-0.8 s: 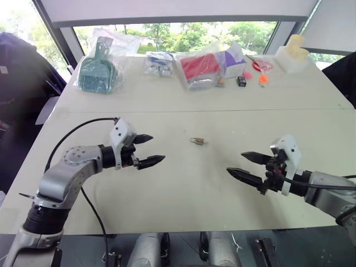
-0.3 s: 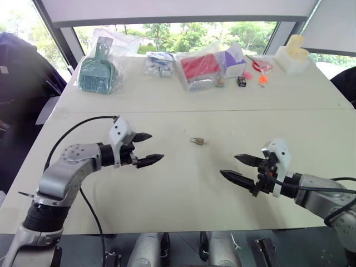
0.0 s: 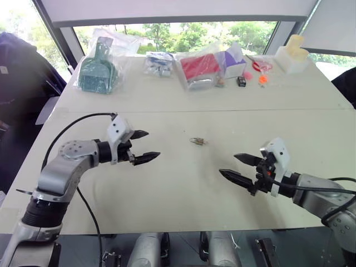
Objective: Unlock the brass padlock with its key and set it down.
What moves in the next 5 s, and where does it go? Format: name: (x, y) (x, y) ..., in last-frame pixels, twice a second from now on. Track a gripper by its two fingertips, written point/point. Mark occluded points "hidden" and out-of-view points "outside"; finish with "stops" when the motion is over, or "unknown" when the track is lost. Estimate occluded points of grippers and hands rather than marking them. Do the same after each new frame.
brass padlock: (197, 141) (201, 142) (201, 142) (200, 142) (201, 143) (205, 141) (207, 128) (207, 120) (208, 119) (209, 116) (209, 116)
small silver key: (206, 143) (209, 144) (209, 144) (208, 144) (210, 144) (214, 141) (217, 128) (218, 119) (220, 117) stops
left gripper: (149, 133)/(161, 153) (176, 121)/(181, 142) (197, 131)/(202, 151) (204, 136)/(208, 153) (202, 139)/(205, 149) (206, 137)/(207, 145) (209, 124)/(209, 133) (209, 115)/(209, 126) (210, 113)/(210, 124) (211, 110)/(211, 122) (211, 110)/(211, 121)
right gripper: (219, 170)/(233, 155) (221, 154)/(241, 145) (232, 170)/(256, 165) (239, 174)/(267, 173) (237, 169)/(265, 167) (231, 158)/(257, 158) (234, 126)/(244, 131) (228, 109)/(230, 115) (219, 112)/(221, 116) stops

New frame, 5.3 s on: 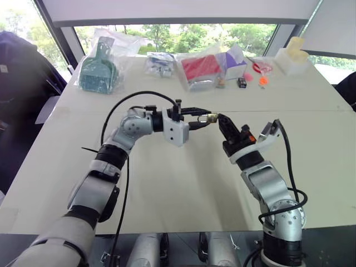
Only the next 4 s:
brass padlock: (209, 118) (214, 101) (219, 113) (218, 115) (216, 116) (215, 117) (211, 119) (211, 124) (213, 131)
small silver key: (220, 117) (227, 99) (233, 113) (232, 114) (230, 115) (228, 116) (224, 119) (223, 124) (223, 130)
left gripper: (211, 112)/(210, 123) (217, 95)/(217, 107) (222, 107)/(221, 119) (220, 105)/(219, 123) (212, 98)/(213, 126) (209, 94)/(211, 121) (209, 92)/(209, 119) (196, 98)/(199, 123) (179, 110)/(186, 129)
right gripper: (219, 114)/(219, 117) (223, 113)/(225, 118) (221, 111)/(223, 115) (220, 113)/(221, 115) (218, 114)/(219, 117) (217, 115)/(218, 118) (213, 118)/(214, 120) (213, 123)/(214, 126) (214, 130)/(215, 132)

